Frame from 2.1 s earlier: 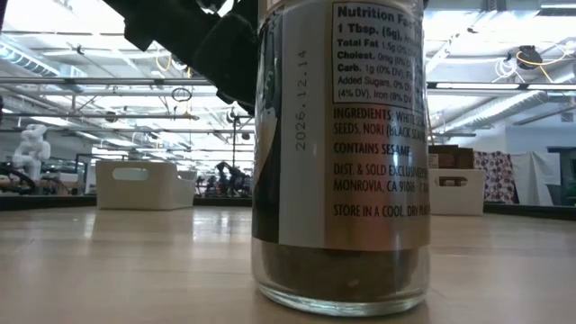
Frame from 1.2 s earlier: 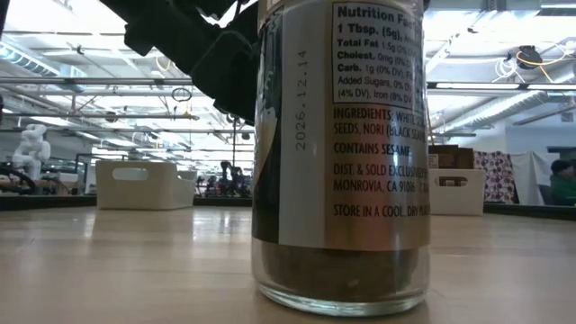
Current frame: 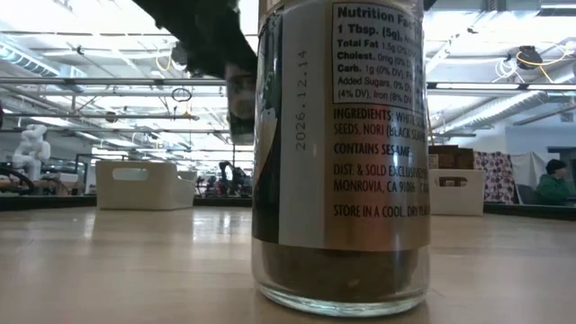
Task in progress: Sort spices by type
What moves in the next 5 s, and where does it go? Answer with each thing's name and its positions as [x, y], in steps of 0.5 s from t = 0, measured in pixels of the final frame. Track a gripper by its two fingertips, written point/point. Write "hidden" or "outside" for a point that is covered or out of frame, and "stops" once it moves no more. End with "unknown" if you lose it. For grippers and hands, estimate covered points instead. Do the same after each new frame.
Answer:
glass seasoning jar with dark and gold label: [243, 104] [198, 108] [178, 125] [176, 149] [173, 174] [177, 179] stops
robot's left gripper: [254, 78]/[266, 66] [195, 80]/[209, 79] [184, 96]/[194, 96] [176, 122]/[186, 123] [178, 147]/[189, 149] [183, 155]/[194, 157] [181, 157]/[194, 159] [180, 152]/[193, 155] [180, 152]/[192, 155] [176, 151]/[190, 156] [178, 135]/[193, 139]
robot's right gripper: [360, 34]/[357, 46] [375, 8]/[373, 21] [365, 12]/[375, 29] [368, 24]/[376, 37] [385, 32]/[394, 46] [395, 38]/[405, 49] stops

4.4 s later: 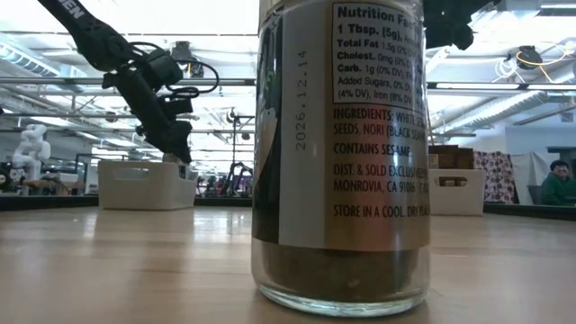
glass seasoning jar with dark and gold label: [341, 133] [341, 133] [341, 133] [341, 133] [341, 133] [341, 133] [341, 133] [341, 133] [342, 133] [343, 133] [346, 113]
robot's left gripper: [178, 152]/[191, 156] [177, 144]/[191, 149] [192, 102]/[207, 97] [229, 63]/[229, 39] [230, 12]/outside outside outside outside outside [390, 18]/outside [396, 49]/outside
robot's right gripper: [395, 38]/[403, 50] [395, 36]/[401, 48] [390, 27]/[396, 41] [368, 18]/[375, 39] outside/[358, 30] outside/[390, 6] outside outside outside outside outside

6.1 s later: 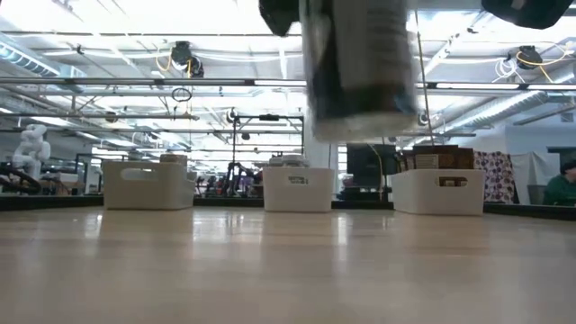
glass seasoning jar with dark and gold label: [357, 39] [266, 28] [196, 63] [160, 107] [149, 147] [150, 155] [151, 164] [152, 171] [152, 178] stops
robot's left gripper: outside outside [192, 37]/[214, 28] [152, 91]/[177, 93] [148, 123]/[173, 123] [142, 138]/[167, 140] [142, 138]/[167, 140] [149, 147]/[173, 147] [146, 147]/[174, 148] [152, 132]/[180, 132] [194, 91]/[215, 78]
robot's right gripper: outside outside outside [381, 15]/[381, 15] [381, 15]/[381, 15] [378, 18]/[378, 18] [376, 20]/[376, 20] [375, 21]/[375, 21] [375, 21]/[375, 21] [372, 15]/[372, 15] outside

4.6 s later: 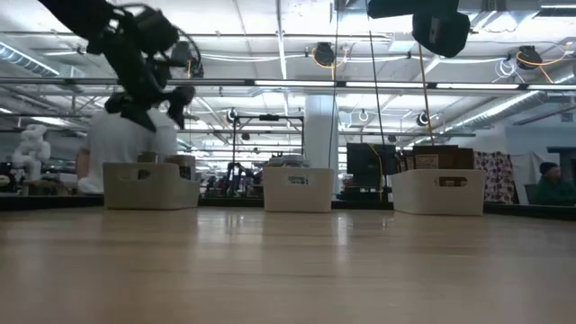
robot's left gripper: [158, 126]/[185, 124] [204, 81]/[224, 65] [237, 49]/[254, 27] [255, 50]/[273, 29] [262, 54]/[279, 32] [261, 54]/[279, 32] [261, 55]/[279, 32] [261, 55]/[279, 32] [261, 55]/[279, 32] [269, 27]/[286, 2] [270, 37]/[285, 17]
robot's right gripper: [371, 13]/[371, 13] outside outside outside outside outside outside outside outside outside [439, 128]/[474, 149]

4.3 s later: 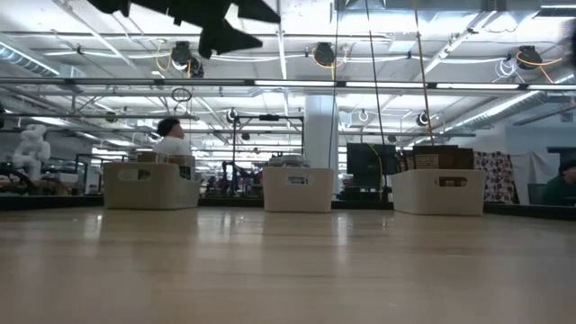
glass seasoning jar with dark and gold label: hidden hidden [426, 155] [419, 164] [404, 168] [409, 177] stops
robot's left gripper: [265, 39]/[283, 15] [270, 37]/[286, 13] [270, 36]/[285, 18] [272, 37]/[285, 19] [272, 36]/[285, 18] [272, 34]/[286, 15] [272, 37]/[286, 18] [320, 65]/[336, 38] [398, 97]/[429, 80] [399, 110]/[423, 99] [411, 125]/[432, 116]
robot's right gripper: outside [495, 112]/[527, 140] [417, 125]/[456, 141] [405, 134]/[447, 148] [391, 139]/[431, 155] [382, 134]/[435, 155] [377, 100]/[421, 127] [408, 26]/[433, 66] outside/[471, 40] [464, 2]/[475, 48] [462, 5]/[474, 50]

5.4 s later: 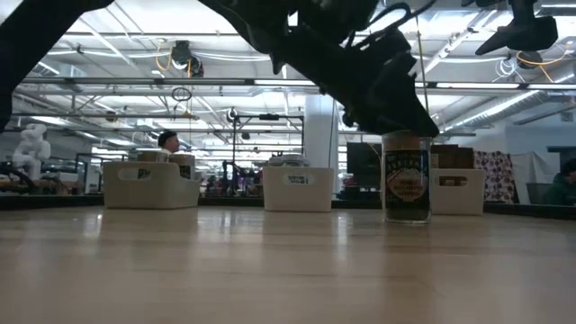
glass seasoning jar with dark and gold label: [407, 177] [407, 177] [407, 177] [363, 143] [308, 101] [254, 59] [222, 95] [191, 130] [170, 159] [166, 171] [165, 176]
robot's left gripper: [413, 133]/[436, 127] [408, 144]/[430, 140] [407, 145]/[429, 142] [406, 141]/[426, 137] [352, 66]/[365, 53] [261, 46]/[271, 33] [186, 79]/[202, 76] [174, 115]/[193, 115] [170, 135]/[190, 136] [164, 144]/[184, 146] [163, 145]/[184, 147]
robot's right gripper: [464, 8]/[477, 52] [466, 11]/[479, 54] [466, 11]/[480, 55] [468, 13]/[481, 55] [468, 13]/[481, 56] [467, 12]/[480, 55] [458, 13]/[472, 55] [448, 23]/[464, 63] stops

